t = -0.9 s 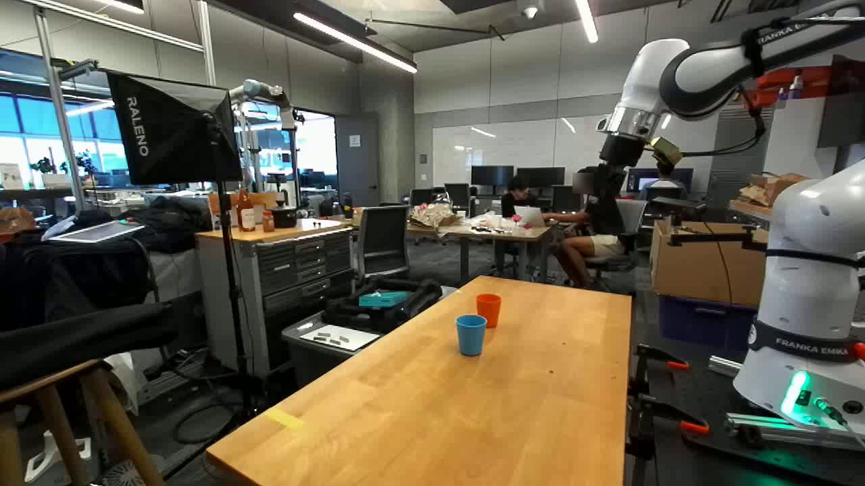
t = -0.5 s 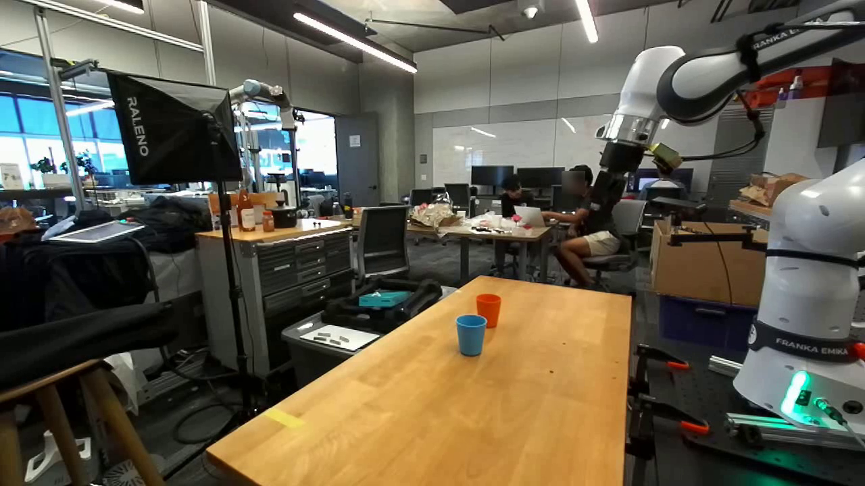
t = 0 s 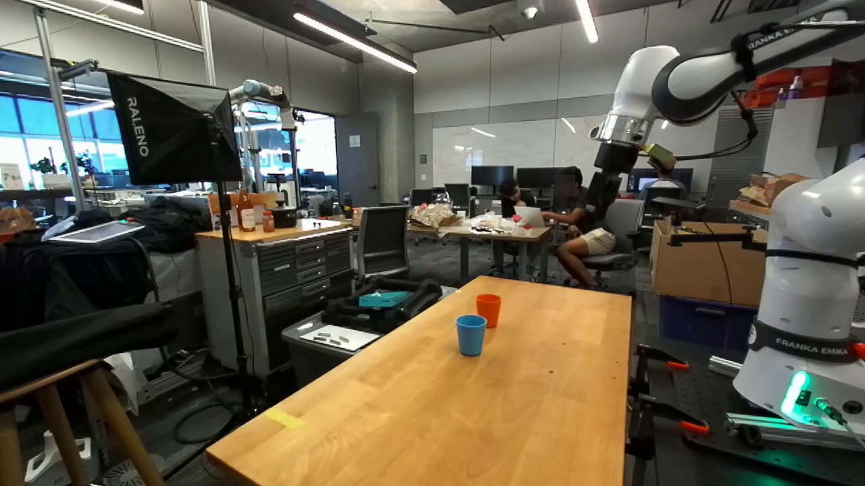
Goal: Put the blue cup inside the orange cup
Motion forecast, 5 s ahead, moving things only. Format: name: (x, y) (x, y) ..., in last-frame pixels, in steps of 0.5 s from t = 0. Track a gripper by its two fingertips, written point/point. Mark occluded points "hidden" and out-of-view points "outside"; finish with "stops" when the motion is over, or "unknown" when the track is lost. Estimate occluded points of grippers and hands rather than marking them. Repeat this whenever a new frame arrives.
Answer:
blue cup: (470, 335) (470, 335) (470, 335) (470, 335) (468, 336) (461, 333) (462, 318) (459, 292) (465, 274) (476, 271) (485, 278)
gripper: (597, 220)/(587, 222) (559, 252)/(548, 261) (521, 279)/(507, 295) (482, 310)/(466, 327) (459, 339)/(443, 353) (447, 336)/(443, 339) (449, 314)/(448, 315) (446, 287)/(444, 288) (451, 267)/(450, 268) (466, 266)/(465, 267) (475, 275)/(473, 276)

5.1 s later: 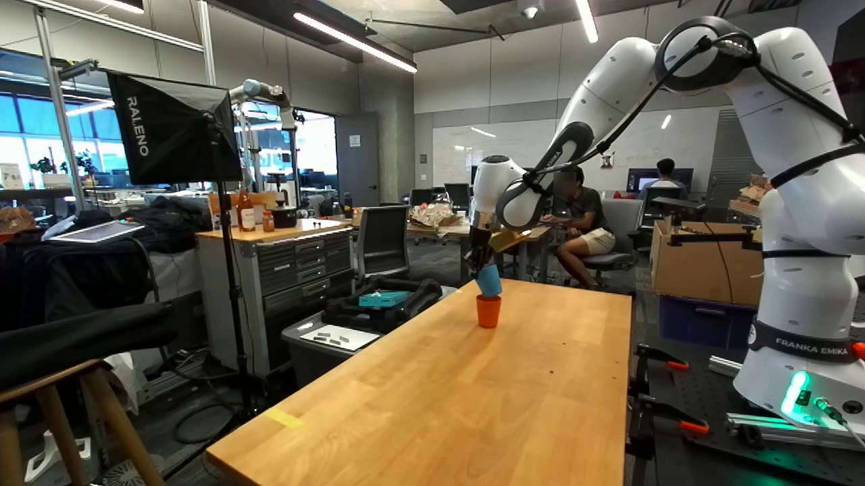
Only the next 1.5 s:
blue cup: (488, 279) (487, 288) (488, 304) (488, 304)

